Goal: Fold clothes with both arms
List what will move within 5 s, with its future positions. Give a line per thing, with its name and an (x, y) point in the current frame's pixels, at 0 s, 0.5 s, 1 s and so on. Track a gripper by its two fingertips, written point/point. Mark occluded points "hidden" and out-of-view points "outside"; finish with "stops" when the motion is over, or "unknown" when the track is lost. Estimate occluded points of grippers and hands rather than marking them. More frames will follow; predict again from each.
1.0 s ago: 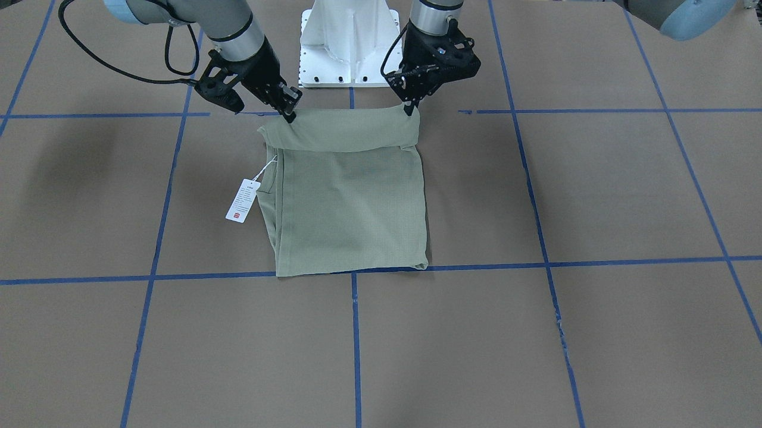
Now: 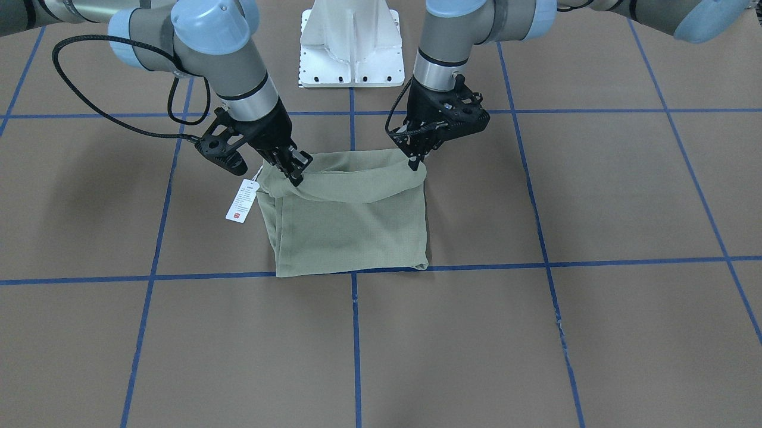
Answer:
robot's left gripper: (415, 169)/(414, 169) (419, 217)/(417, 217) (478, 268)/(451, 280) (506, 255)/(462, 266) (610, 235)/(561, 235) outside/(712, 218) outside outside outside outside outside
robot's right gripper: (297, 183)/(296, 183) (298, 227)/(296, 225) (287, 277)/(260, 256) (257, 291)/(218, 270) (138, 303)/(87, 292) outside outside outside outside outside outside

